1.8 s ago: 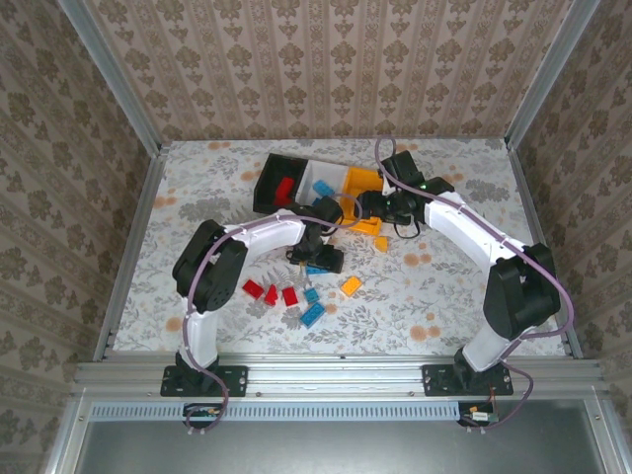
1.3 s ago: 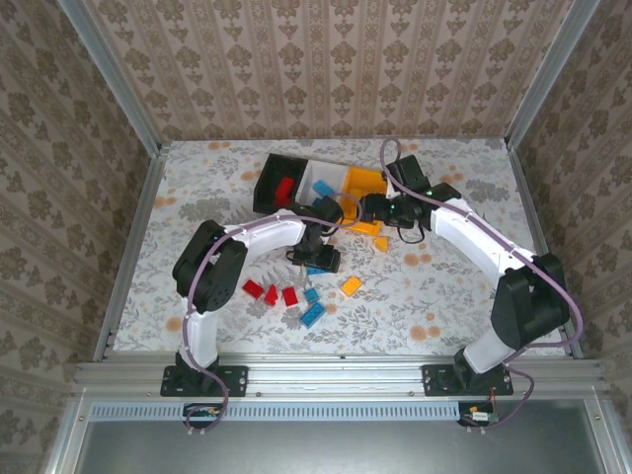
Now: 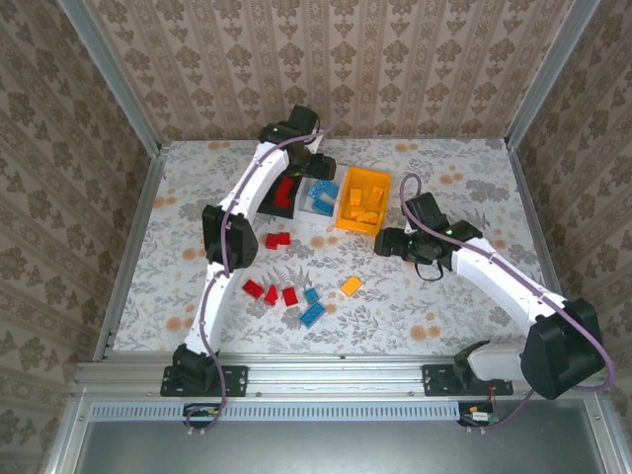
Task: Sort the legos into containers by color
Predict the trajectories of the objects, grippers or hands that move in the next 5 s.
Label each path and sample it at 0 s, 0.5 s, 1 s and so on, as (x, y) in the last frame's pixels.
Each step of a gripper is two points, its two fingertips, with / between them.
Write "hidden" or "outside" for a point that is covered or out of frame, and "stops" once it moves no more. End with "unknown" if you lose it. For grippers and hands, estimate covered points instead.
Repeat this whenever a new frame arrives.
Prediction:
small orange lego brick: hidden hidden hidden (380, 238) (376, 225) (373, 212) (372, 210) (372, 211) (372, 211) hidden hidden
robot's left gripper: (305, 172)/(328, 175) (279, 190)/(306, 193) (269, 244)/(295, 242) (270, 243)/(296, 240) (284, 250)/(311, 251) (279, 259)/(307, 260) (273, 255)/(304, 257) (264, 247)/(296, 247) (260, 250)/(291, 247) stops
robot's right gripper: (380, 246)/(407, 251) (374, 250)/(398, 251) (370, 239)/(386, 238) (380, 239)/(391, 239) (359, 174)/(370, 174) (356, 188)/(372, 188) (357, 193)/(382, 191) (345, 288)/(367, 268) (342, 297)/(362, 278) (347, 294)/(361, 280) (356, 259)/(370, 252)

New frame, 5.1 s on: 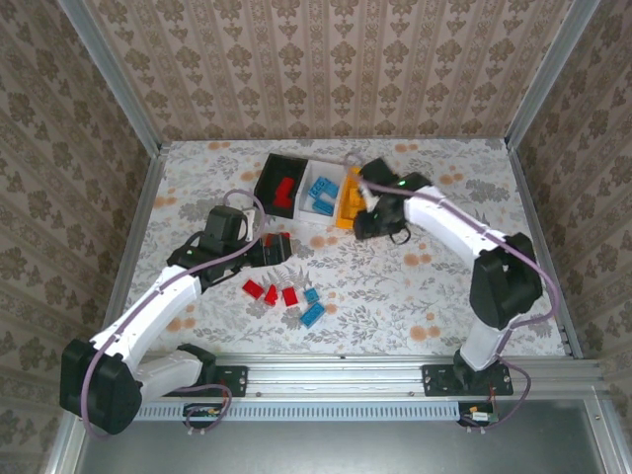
small blue lego brick: (311, 295) (311, 295) (311, 295) (311, 295) (311, 295) (311, 295) hidden hidden hidden (330, 199) (330, 199)
robot's left gripper: (256, 251)/(287, 247) (257, 252)/(287, 248) (256, 253)/(287, 250) (246, 250)/(276, 244) (230, 245)/(260, 237) (226, 249)/(257, 240) (226, 251)/(256, 242) (226, 252)/(256, 243) (228, 256)/(257, 247) (232, 265)/(261, 254) (246, 249)/(278, 248)
robot's right gripper: (362, 235)/(378, 232) (363, 186)/(374, 197) (358, 179)/(373, 195) (314, 236)/(339, 236) (306, 295)/(329, 286) (303, 295)/(322, 287) (308, 296)/(320, 291) (309, 224)/(321, 223) (312, 178)/(323, 179) (314, 179)/(333, 182) (331, 209)/(351, 211)

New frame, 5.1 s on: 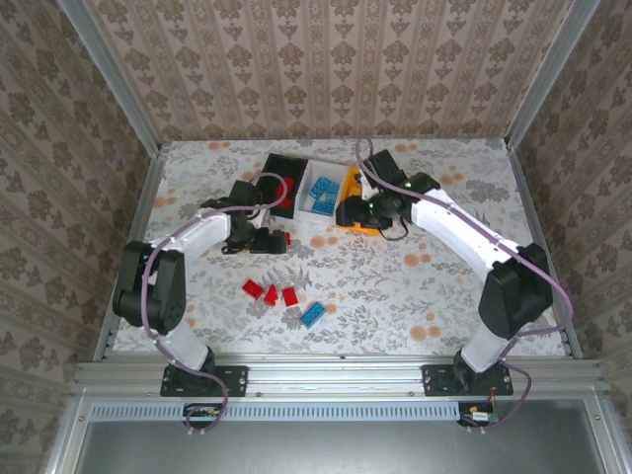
robot's left gripper: (248, 249)/(279, 250) (257, 242)/(280, 244) (263, 241)/(277, 243) (257, 243)/(266, 243) (262, 171)/(271, 169) (274, 175)/(290, 174) (265, 184)/(287, 183) (272, 218)/(299, 221) (278, 237)/(301, 242) (280, 235)/(297, 239) (281, 231)/(290, 233)
robot's right gripper: (341, 220)/(361, 222) (354, 229)/(373, 231) (357, 232)/(375, 234) (359, 233)/(377, 235) (372, 256)/(390, 259) (397, 271)/(419, 276) (394, 273)/(417, 278) (382, 268)/(408, 272) (378, 267)/(405, 271) stops

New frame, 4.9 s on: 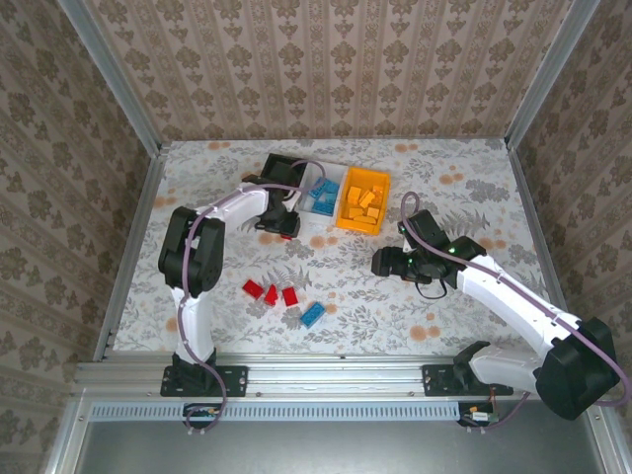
small red lego brick: (286, 234) hidden hidden (279, 179) (278, 177) stops
robot's left gripper: (282, 231)/(291, 233) (271, 213)/(280, 214) (274, 165)/(284, 166) (267, 170)/(285, 172) (266, 163)/(284, 165) (258, 163)/(278, 164) (239, 226)/(261, 226) (224, 241)/(248, 239) (221, 241)/(245, 237) (220, 241)/(244, 237) (215, 239)/(242, 234)
robot's right gripper: (377, 266)/(403, 270) (377, 266)/(403, 271) (376, 271)/(403, 276) (377, 273)/(403, 278) (375, 275)/(402, 280) (360, 270)/(387, 272) (315, 294)/(344, 284) (298, 323)/(326, 300) (305, 322)/(329, 301) (310, 317)/(326, 302) (318, 222)/(337, 225)

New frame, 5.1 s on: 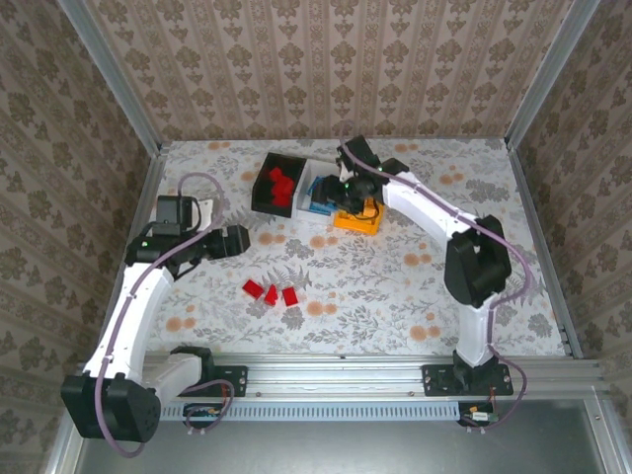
long blue lego brick: hidden (317, 189) (311, 202) stops
red lego brick: (289, 296) (289, 296) (289, 296) (289, 296) (292, 293) (295, 289) (298, 284) hidden hidden (263, 197) hidden
robot's left gripper: (217, 244)/(245, 239) (246, 265)/(279, 267) (272, 281)/(301, 289) (280, 292)/(308, 298) (283, 295)/(305, 301) (287, 294)/(298, 298) (297, 279)/(306, 281) (280, 190)/(290, 191) (277, 177)/(286, 178) (268, 176)/(285, 178) (250, 194)/(272, 197)
robot's right gripper: (316, 201)/(334, 207) (313, 168)/(333, 179) (324, 179)/(347, 190) (343, 224)/(366, 233) (348, 231)/(368, 239) (351, 234)/(370, 241) (358, 239)/(377, 246) (376, 257)/(395, 264) (381, 264)/(401, 272) (385, 271)/(407, 280) (377, 275)/(400, 283)

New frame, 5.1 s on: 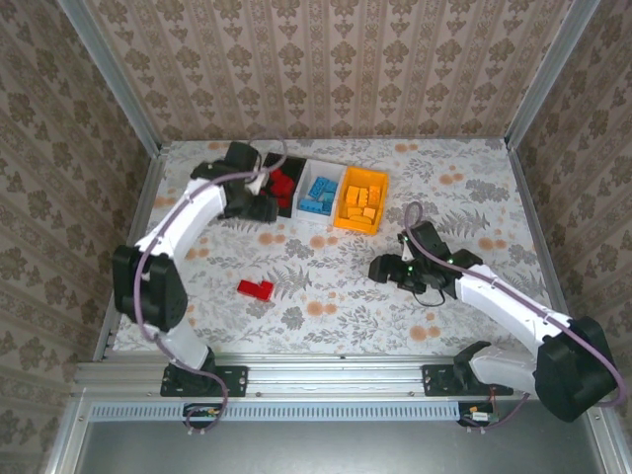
sloped red lego brick: (265, 290) (265, 290) (265, 290) (266, 294) (271, 259) (275, 219) (280, 181) stops
robot's left gripper: (247, 213)/(270, 216) (260, 283)/(283, 289) (261, 282)/(283, 289) (263, 287)/(278, 292) (266, 279)/(275, 281) (264, 199)/(272, 198) (276, 173)/(287, 171) (258, 190)/(276, 188) (237, 258)/(262, 259) (235, 291)/(260, 293) (231, 289)/(255, 289)
robot's right gripper: (372, 274)/(395, 281) (356, 281)/(379, 285) (351, 280)/(375, 284) (351, 280)/(374, 284) (352, 278)/(375, 282) (359, 280)/(382, 284) (365, 279)/(389, 284) (364, 282)/(388, 287) (352, 273)/(377, 277) (347, 276)/(371, 280) (346, 279)/(370, 282)

